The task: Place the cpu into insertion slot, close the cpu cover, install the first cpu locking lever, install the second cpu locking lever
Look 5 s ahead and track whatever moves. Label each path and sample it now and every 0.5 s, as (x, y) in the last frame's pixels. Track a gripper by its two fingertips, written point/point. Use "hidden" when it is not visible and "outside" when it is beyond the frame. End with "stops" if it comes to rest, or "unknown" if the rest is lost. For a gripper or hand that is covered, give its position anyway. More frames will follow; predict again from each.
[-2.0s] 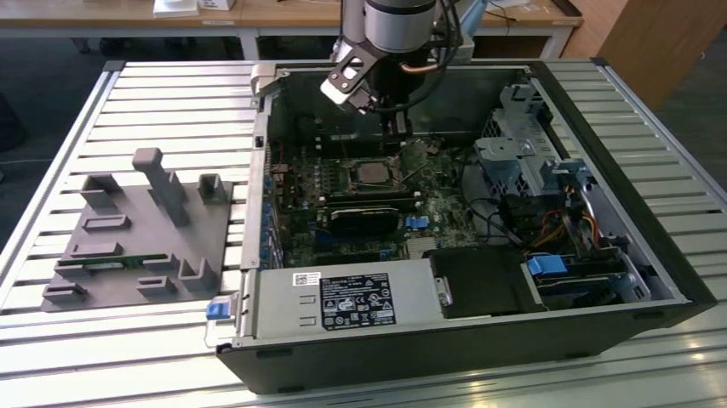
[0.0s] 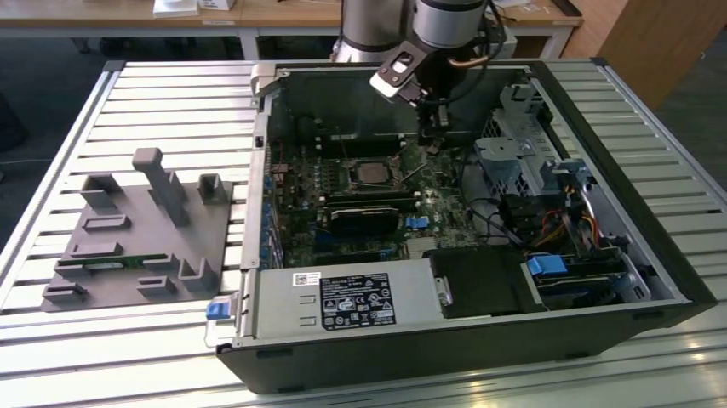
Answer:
metal cpu locking lever: (413, 173) (413, 173) (413, 173) (413, 173) (410, 173) (407, 172) (404, 172) (400, 171) (397, 171) (394, 172) (390, 173)
gripper: (425, 144)/(425, 144) (432, 144)/(432, 143) (435, 144)/(435, 144) (435, 148)/(435, 147) (429, 149)/(429, 149) (416, 150)/(416, 150) (408, 152)/(408, 152) (404, 155)/(404, 155) (400, 158)/(400, 157) (396, 161)/(396, 161) (387, 162)/(387, 162)

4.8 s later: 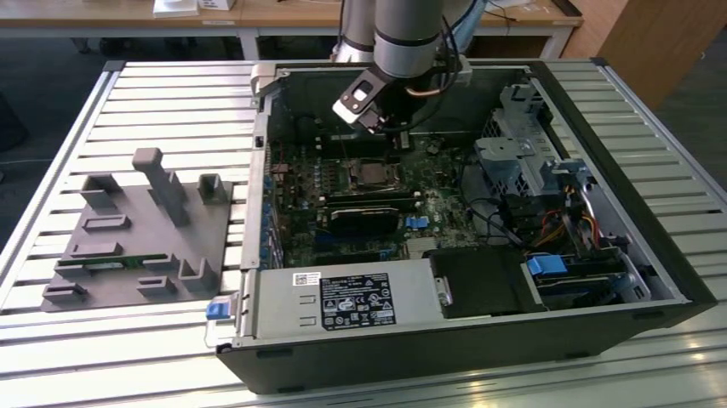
metal cpu locking lever: (392, 172) (388, 174) (385, 175) (383, 176) (381, 178) (379, 179) (378, 181) stops
gripper: (390, 162)/(390, 162) (382, 163)/(382, 162) (377, 164)/(377, 164) (374, 166)/(374, 166) (369, 167)/(369, 167) stops

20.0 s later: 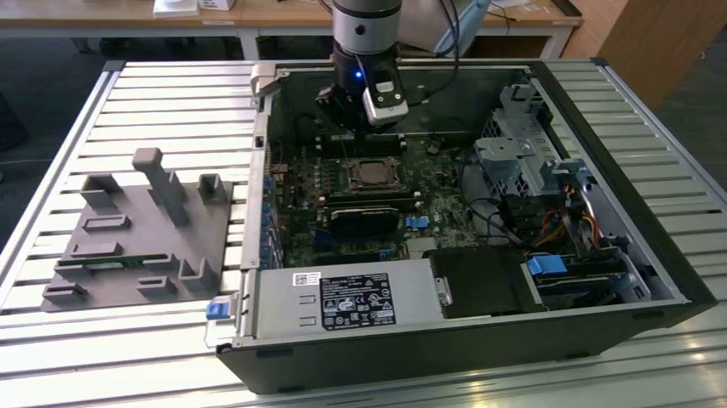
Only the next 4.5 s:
gripper: (360, 147)/(360, 147) (360, 147)/(360, 147) (359, 148)/(359, 148) (356, 147)/(356, 147) (355, 144)/(355, 144) (351, 144)/(350, 144) (345, 144)/(344, 144) (340, 144)/(339, 144) (336, 143)/(335, 143) (334, 141)/(334, 141)

